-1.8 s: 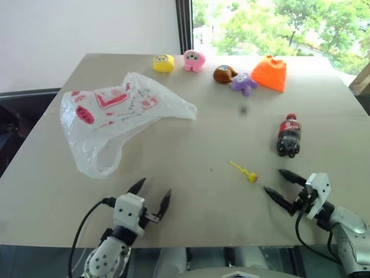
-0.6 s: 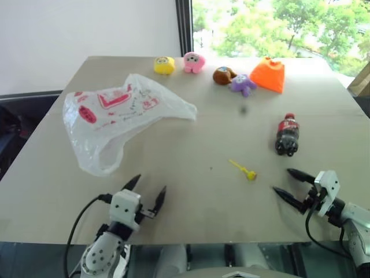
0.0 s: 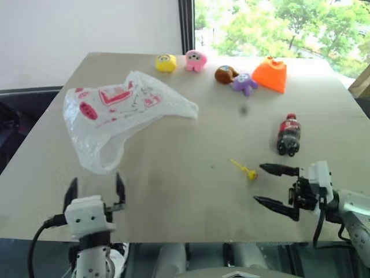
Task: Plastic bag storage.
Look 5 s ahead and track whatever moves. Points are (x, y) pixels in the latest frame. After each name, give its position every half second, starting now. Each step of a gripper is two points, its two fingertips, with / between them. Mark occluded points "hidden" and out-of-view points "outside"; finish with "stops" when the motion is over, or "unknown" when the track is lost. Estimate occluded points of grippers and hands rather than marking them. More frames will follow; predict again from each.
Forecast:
white plastic bag with red print: (116, 114) (115, 114) (114, 114) (115, 113) (117, 111) (133, 113) (156, 127) (190, 120) (210, 111) (214, 107) (214, 107)
yellow lollipop: (246, 171) (246, 171) (246, 171) (246, 171) (246, 171) (223, 149) hidden hidden (202, 117) (202, 116) hidden
left gripper: (76, 177)/(117, 172) (76, 159)/(112, 153) (71, 147)/(107, 142) (89, 146)/(99, 147) (94, 141)/(100, 142) (134, 140)/(143, 135) (170, 158)/(180, 156) (161, 142)/(171, 143) (160, 127)/(170, 127) (165, 122)/(175, 122) (170, 120)/(177, 123)
right gripper: (253, 197)/(259, 166) (245, 189)/(250, 159) (240, 190)/(248, 161) (240, 188)/(249, 160) (242, 180)/(249, 166) (220, 156)/(226, 147) (204, 123)/(209, 117) (216, 117)/(220, 112) (217, 117)/(226, 112) (227, 151)/(242, 137) (262, 154)/(282, 145)

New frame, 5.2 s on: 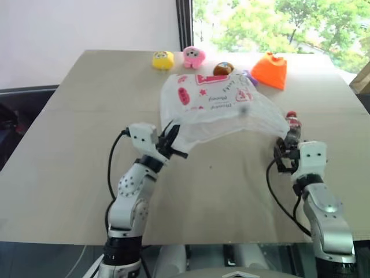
white plastic bag with red print: (214, 108) (214, 108) (214, 107) (220, 107) (220, 107) (222, 103) (216, 104) (219, 106) (219, 106) (217, 107) (216, 109)
small cola bottle: (290, 134) (291, 133) (337, 111) (260, 120) (238, 128) (226, 111) (215, 104) stops
left gripper: (173, 120)/(180, 125) (172, 125)/(178, 130) (173, 123)/(179, 129) (177, 118)/(184, 123) (178, 118)/(185, 122) (180, 117)/(187, 121) (178, 118)/(184, 123) (181, 121)/(187, 127) (180, 120)/(186, 126) (177, 126)/(190, 134) (172, 134)/(195, 145)
right gripper: (278, 140)/(301, 139) (280, 138)/(301, 134) (321, 118)/(349, 116) (256, 140)/(275, 127) (234, 142)/(250, 128) (224, 119)/(240, 111) (223, 155)/(236, 136) (268, 129)/(293, 115) (280, 126)/(295, 115) (284, 125)/(291, 120) (283, 127)/(289, 125)

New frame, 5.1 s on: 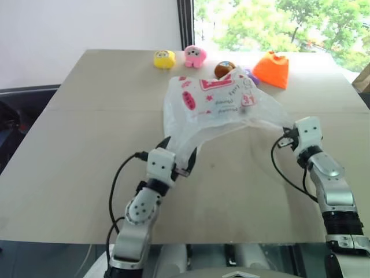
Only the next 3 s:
white plastic bag with red print: (216, 109) (215, 109) (213, 102) (209, 74) (219, 42) (219, 60) (221, 118)
small cola bottle: (216, 105) (216, 105) (216, 103) (215, 91) (212, 65) (215, 78) hidden
left gripper: (171, 136)/(197, 147) (175, 145)/(192, 149) (172, 133)/(180, 132) (146, 64)/(152, 63) (139, 1)/(146, 2) (138, 29)/(148, 36) (142, 150)/(160, 164)
right gripper: (283, 127)/(289, 126) (282, 127)/(288, 126) (280, 115)/(286, 114) (281, 66)/(287, 63) (308, 5)/(313, 4) (305, 49)/(313, 43) (284, 163)/(293, 149)

